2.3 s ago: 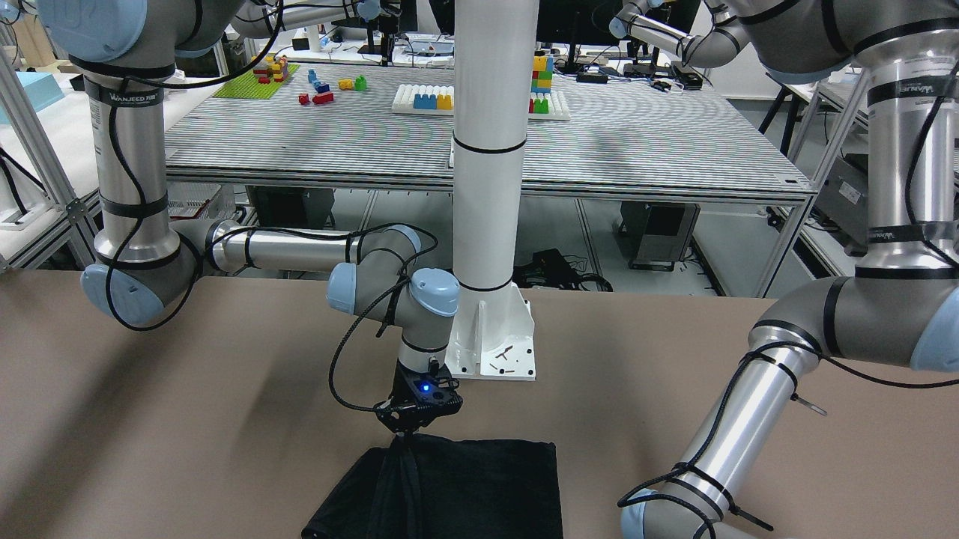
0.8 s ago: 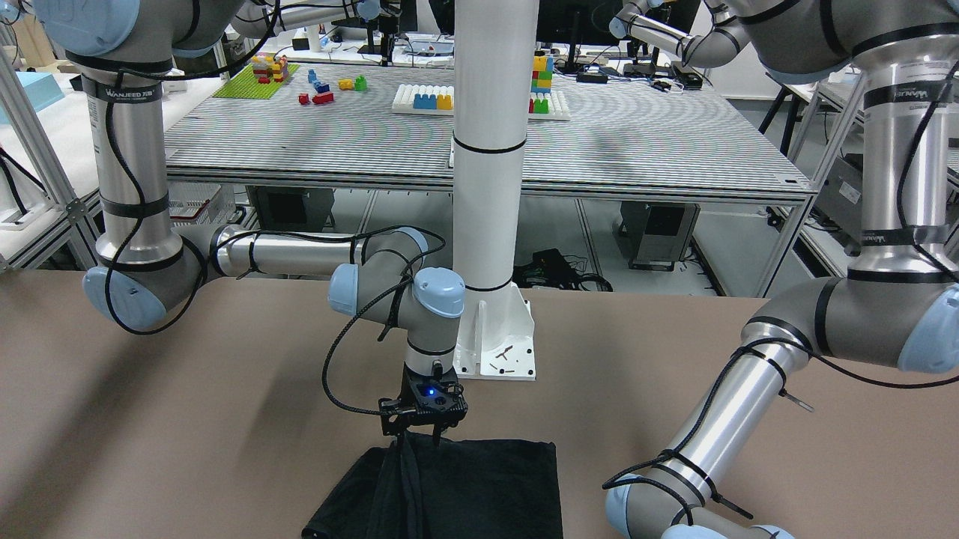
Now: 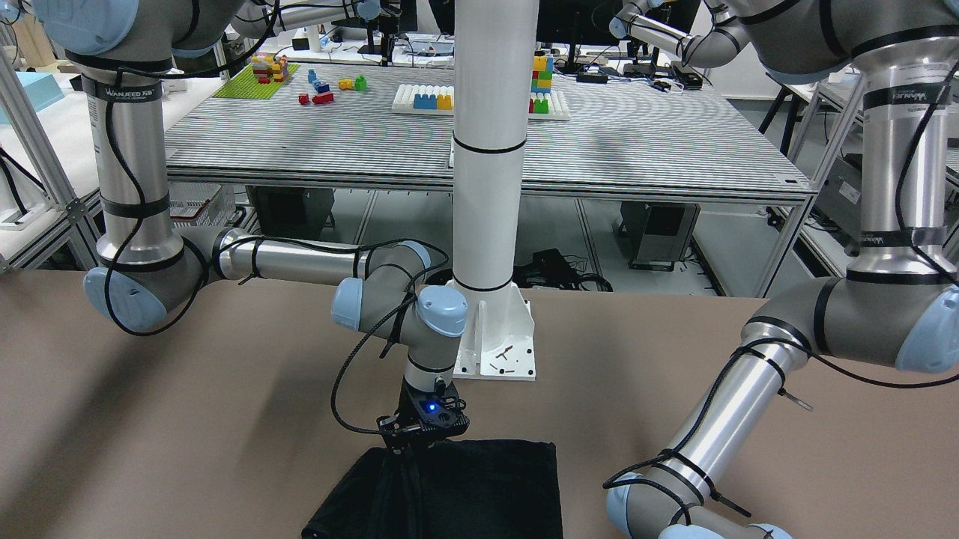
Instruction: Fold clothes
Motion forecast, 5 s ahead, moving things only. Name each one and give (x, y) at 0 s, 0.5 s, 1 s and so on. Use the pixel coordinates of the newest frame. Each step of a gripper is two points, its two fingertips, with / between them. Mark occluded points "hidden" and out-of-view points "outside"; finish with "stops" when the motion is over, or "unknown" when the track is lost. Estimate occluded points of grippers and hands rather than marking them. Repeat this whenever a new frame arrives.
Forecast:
black T-shirt: (447, 494) (447, 494) (447, 494) (445, 493) (430, 486) (415, 478) (414, 474) stops
left gripper: (396, 457)/(424, 457) (401, 459)/(410, 459) (403, 456)/(411, 456) (403, 451)/(410, 451) (386, 429)/(394, 429) (370, 407)/(377, 407) (368, 406)/(388, 410) (367, 406)/(400, 415) (361, 404)/(394, 414) (354, 401)/(382, 412) (354, 401)/(378, 408)

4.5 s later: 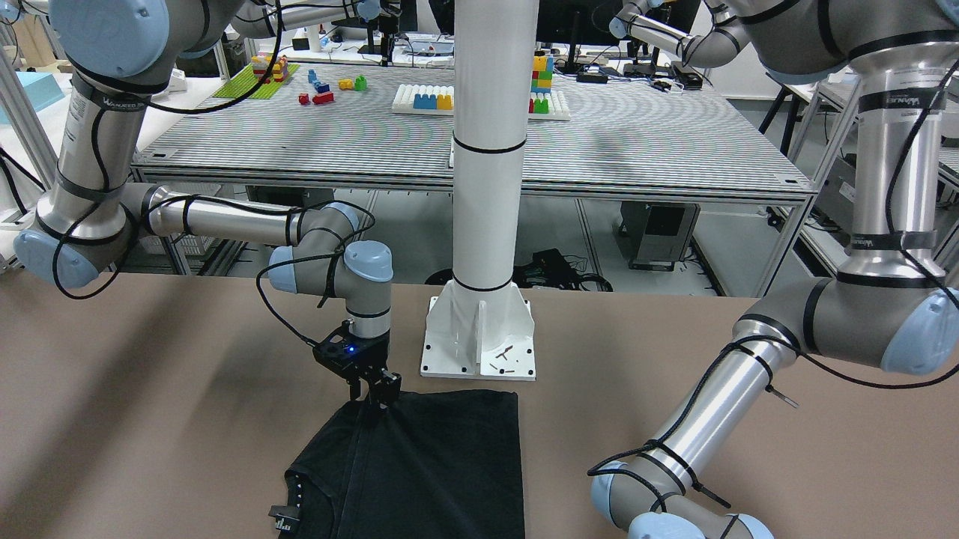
left gripper: (354, 401)/(382, 412) (354, 401)/(378, 409) (359, 398)/(376, 402) (367, 392)/(375, 394) (369, 389)/(377, 391) (370, 388)/(377, 390) (369, 389)/(377, 390) (369, 389)/(376, 391) (364, 392)/(372, 393) (360, 394)/(367, 395) (357, 395)/(364, 397)
right gripper: outside outside outside outside outside (523, 447)/(558, 442) (514, 419)/(542, 419) (506, 391)/(526, 395) (508, 388)/(523, 392) (509, 385)/(519, 388) (509, 383)/(517, 386)

